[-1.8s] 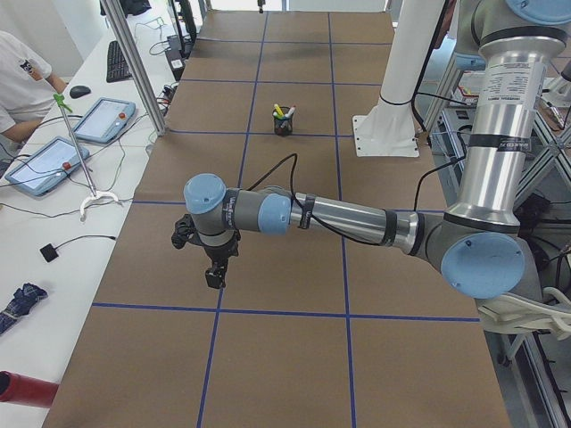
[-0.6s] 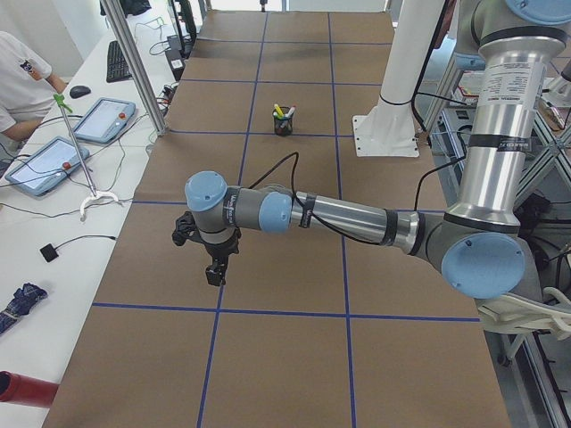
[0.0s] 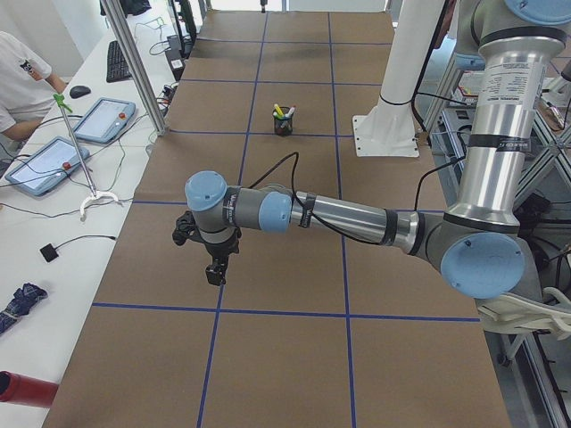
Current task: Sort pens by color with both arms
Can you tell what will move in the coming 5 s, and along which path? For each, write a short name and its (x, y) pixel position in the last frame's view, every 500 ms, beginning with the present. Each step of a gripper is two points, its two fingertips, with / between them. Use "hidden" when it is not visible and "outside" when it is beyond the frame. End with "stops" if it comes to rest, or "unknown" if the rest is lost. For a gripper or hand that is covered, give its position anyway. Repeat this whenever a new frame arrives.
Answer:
robot's right gripper: (264, 15)/(267, 7) (265, 20)/(266, 12) (268, 35)/(268, 29) (267, 54)/(270, 48) (274, 81)/(278, 73) (280, 94)/(283, 84) (280, 109)/(283, 98) (283, 116)/(283, 106) (286, 120)/(286, 109) stops

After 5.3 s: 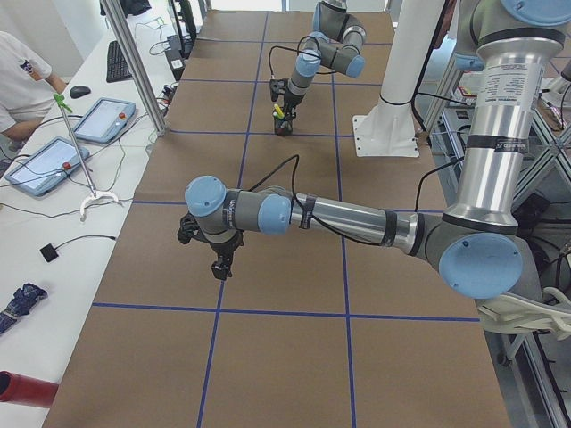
blue pen: (284, 122) (284, 119) (284, 115) (281, 108) (267, 88) (250, 81) (229, 86) (217, 91) (221, 98) (225, 103) (229, 107)
robot's left gripper: (229, 274)/(240, 246) (229, 275)/(240, 247) (229, 275)/(240, 246) (229, 274)/(240, 246) (229, 274)/(240, 245) (228, 271)/(240, 243) (228, 262)/(241, 235) (227, 260)/(240, 234) (227, 260)/(240, 233) stops
robot's right gripper: (286, 122)/(285, 114) (286, 121)/(285, 115) (286, 118)/(285, 114) (287, 101)/(286, 98) (278, 79)/(278, 76) (249, 68)/(250, 65) (231, 77)/(231, 75) (224, 87)/(224, 85) (231, 96)/(231, 93) (235, 100)/(235, 97) (236, 102)/(236, 91)

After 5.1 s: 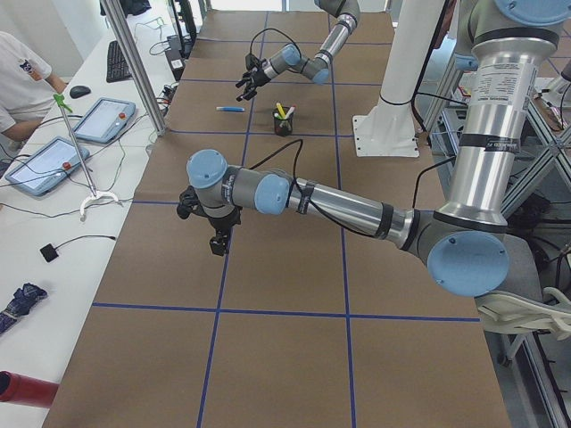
robot's left gripper: (226, 250)/(237, 223) (235, 195)/(238, 171) (257, 148)/(254, 129) (278, 124)/(273, 109) (283, 109)/(277, 97) (287, 108)/(282, 97) (289, 112)/(285, 102) (290, 112)/(287, 103) (289, 112)/(287, 103) (289, 114)/(287, 107) (289, 112)/(288, 109)
robot's right gripper: (238, 101)/(237, 88) (244, 84)/(243, 74) (246, 58)/(248, 51) (254, 39)/(256, 33) (258, 32)/(260, 27) stops

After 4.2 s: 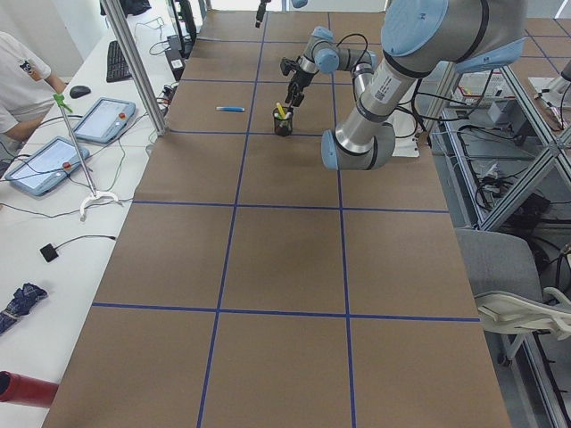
white marker with red cap: (286, 119) (286, 119) (286, 119) (286, 119) (286, 119) (286, 119) (286, 119) (286, 112) (278, 106) (263, 99) (248, 93)
robot's left gripper: (289, 113)/(287, 105) (289, 114)/(287, 107) (288, 111)/(288, 111) (290, 107)/(290, 107) (292, 111)/(289, 102) (292, 112)/(289, 105) (291, 111)/(290, 109) (292, 106)/(291, 104) (289, 94)/(289, 92) (280, 85)/(279, 83) (255, 85)/(254, 83)

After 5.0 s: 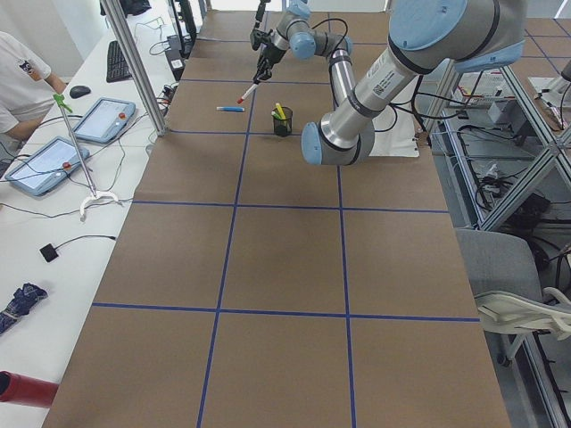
white marker with red cap: (248, 93) (237, 101) (225, 108) (221, 114) (223, 117) stops
robot's left gripper: (255, 85)/(254, 83) (234, 100)/(234, 97) (227, 108)/(227, 105) (227, 110)/(227, 103) (228, 105)/(229, 90) (223, 107)/(225, 91) (222, 139)/(226, 121) (221, 175)/(228, 156) (220, 187)/(229, 167) stops
robot's right gripper: (257, 29)/(260, 24) (257, 29)/(260, 24) (257, 30)/(259, 24) (256, 30)/(259, 24) (254, 30)/(257, 24) (248, 36)/(252, 31) (250, 57)/(256, 50) (265, 91)/(267, 80) (270, 113)/(266, 100) (273, 120)/(268, 108) (277, 119)/(272, 107)

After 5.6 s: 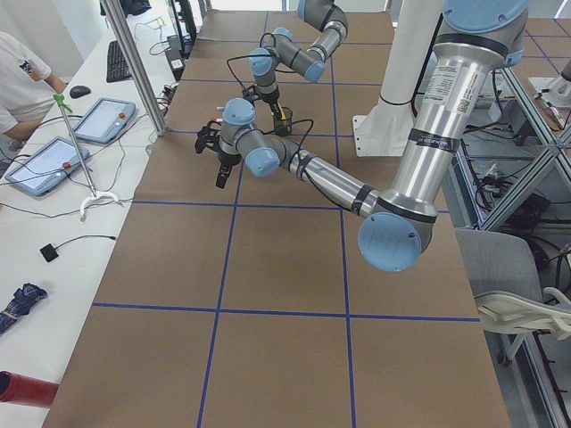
green pen: (280, 122) (280, 122) (280, 121) (278, 116) (276, 112) (259, 104) (240, 95) (220, 87) (212, 96) (212, 107) (217, 113)
robot's right gripper: (279, 120)/(274, 110) (278, 120)/(272, 110) (277, 120)/(272, 110) (275, 116)/(274, 114) (270, 108)/(269, 105) (264, 89)/(262, 86) (247, 71)/(247, 69) (225, 72)/(225, 70) (213, 89)/(214, 87) (221, 104)/(222, 101) (223, 111)/(224, 108)

